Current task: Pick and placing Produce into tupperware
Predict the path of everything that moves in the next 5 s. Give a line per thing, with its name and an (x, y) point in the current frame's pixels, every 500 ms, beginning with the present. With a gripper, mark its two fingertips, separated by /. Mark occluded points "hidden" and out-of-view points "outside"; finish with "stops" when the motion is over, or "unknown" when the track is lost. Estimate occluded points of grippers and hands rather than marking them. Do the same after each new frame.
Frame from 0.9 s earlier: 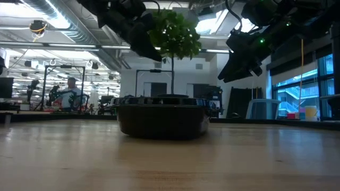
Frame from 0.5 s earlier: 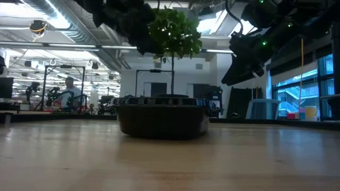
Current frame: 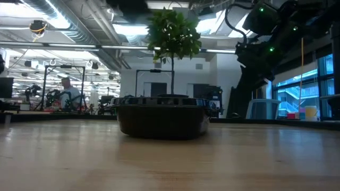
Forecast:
robot's left gripper: (151, 17)/(147, 11) (110, 4)/outside (92, 31)/(86, 26) (88, 44)/(82, 38) (90, 48)/(85, 43) (92, 48)/(89, 44) (95, 54)/(95, 51) (95, 57)/(96, 55) stops
robot's right gripper: (236, 97)/(240, 98) (232, 76)/(235, 79) (246, 80)/(245, 86) (251, 74)/(249, 81) (250, 62)/(249, 68) (260, 57)/(259, 64) (263, 54)/(262, 59) (261, 63)/(265, 64) (264, 67)/(269, 66) stops

